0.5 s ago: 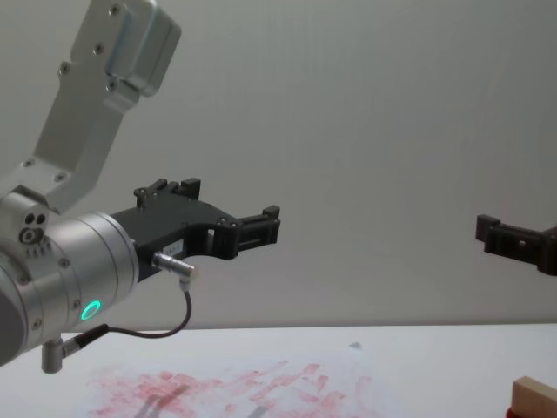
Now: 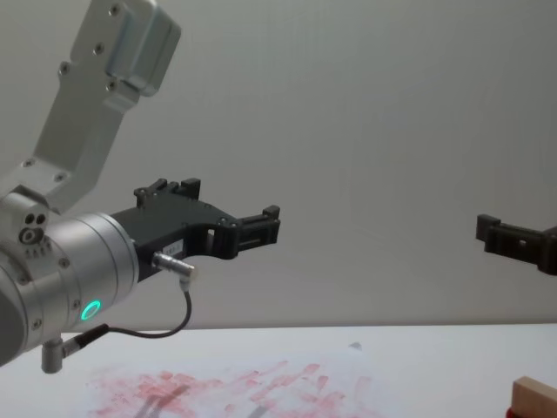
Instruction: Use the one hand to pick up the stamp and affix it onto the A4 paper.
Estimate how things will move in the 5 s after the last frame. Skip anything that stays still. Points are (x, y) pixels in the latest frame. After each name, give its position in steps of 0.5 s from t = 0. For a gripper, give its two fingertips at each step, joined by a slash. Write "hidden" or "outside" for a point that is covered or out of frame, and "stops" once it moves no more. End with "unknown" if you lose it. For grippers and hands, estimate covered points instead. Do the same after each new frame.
wooden block stamp: (536, 403) (536, 403) (536, 403) (536, 403) (536, 403) (536, 403) (536, 403) (536, 403) (533, 398) (515, 371) (498, 343)
right gripper: (483, 226)/(555, 211) (498, 234)/(555, 218) (514, 243)/(555, 226) (543, 272)/(555, 253) (550, 329)/(555, 309) (535, 381)/(555, 357) (523, 410)/(555, 385) (512, 413)/(555, 389) (513, 405)/(553, 387) (500, 375)/(532, 361) (488, 345)/(511, 336)

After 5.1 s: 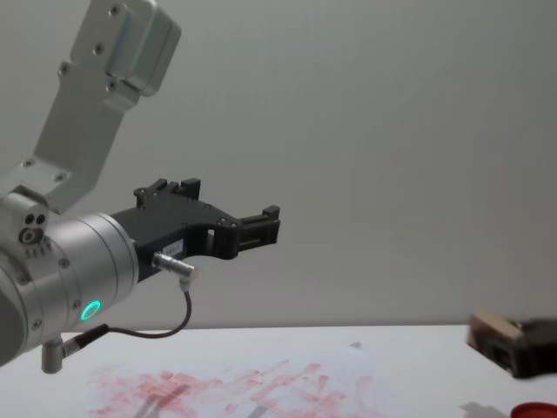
wooden block stamp: (494, 338) (431, 344) (368, 351) (347, 387) (348, 396) (353, 389) (389, 345) (507, 326) (552, 340) (552, 364) (552, 388)
right gripper: (486, 339)/(507, 331) (422, 345)/(442, 337) (357, 351)/(378, 344) (338, 392)/(359, 382) (339, 401)/(360, 391) (344, 392)/(365, 383) (379, 346)/(400, 338) (496, 327)/(519, 320) (543, 342)/(555, 334) (542, 367)/(555, 359) (541, 391)/(555, 383)

